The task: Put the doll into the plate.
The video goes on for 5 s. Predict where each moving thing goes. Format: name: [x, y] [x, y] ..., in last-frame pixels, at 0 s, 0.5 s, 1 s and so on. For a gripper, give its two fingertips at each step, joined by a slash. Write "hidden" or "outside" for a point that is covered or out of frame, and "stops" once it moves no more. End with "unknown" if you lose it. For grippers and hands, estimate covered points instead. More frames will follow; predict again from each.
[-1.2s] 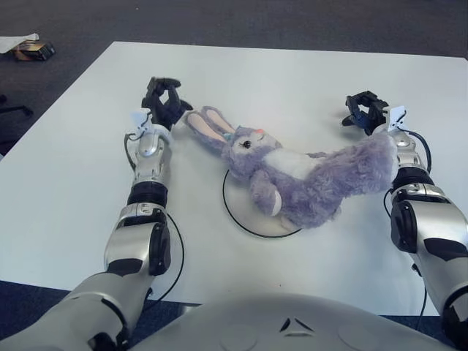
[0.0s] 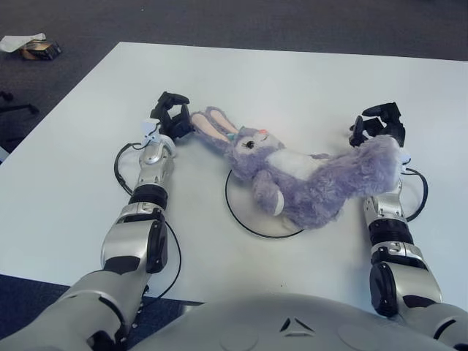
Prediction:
left gripper: [185, 105]/[189, 101] [190, 110]/[194, 105] [192, 114]/[195, 109] [192, 117]/[196, 111] [195, 118]/[197, 113] stops
right gripper: [359, 117]/[363, 113] [363, 118]/[367, 113] [363, 121]/[368, 114] [358, 126]/[361, 117] [355, 131]/[358, 122] [355, 135]/[358, 126] [354, 138]/[359, 128] [354, 140]/[359, 131] [354, 140]/[355, 135] stops

